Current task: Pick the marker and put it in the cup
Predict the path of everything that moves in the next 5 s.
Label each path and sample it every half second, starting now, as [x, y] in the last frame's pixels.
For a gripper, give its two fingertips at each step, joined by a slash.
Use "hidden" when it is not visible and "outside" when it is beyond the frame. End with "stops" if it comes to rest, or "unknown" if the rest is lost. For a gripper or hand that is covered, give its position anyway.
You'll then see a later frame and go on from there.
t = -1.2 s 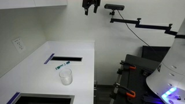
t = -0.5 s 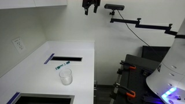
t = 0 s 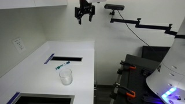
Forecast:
green and white marker: [63, 65] [63, 65] [63, 65] [63, 65] [63, 65] [63, 65] [62, 64] [63, 57] [64, 49] [67, 51] [65, 59]
gripper: [89, 22]/[80, 24] [81, 40]/[70, 43] [73, 50]/[63, 50] [68, 59]/[59, 57] [66, 63]/[59, 61] [64, 68]/[58, 66] [61, 67]/[59, 66] [60, 62]/[59, 61] [64, 52]/[62, 51] [68, 52]/[65, 52] [66, 58]/[63, 58]

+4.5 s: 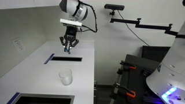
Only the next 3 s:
green and white marker: [67, 51] [65, 59] [63, 66] [63, 71] [65, 77] stops
gripper: [68, 52]/[65, 52] [66, 59]/[63, 58] [63, 67]/[60, 67] [64, 69]/[58, 68] [70, 57]/[56, 57] [71, 52]/[58, 52] [71, 49]/[58, 48]

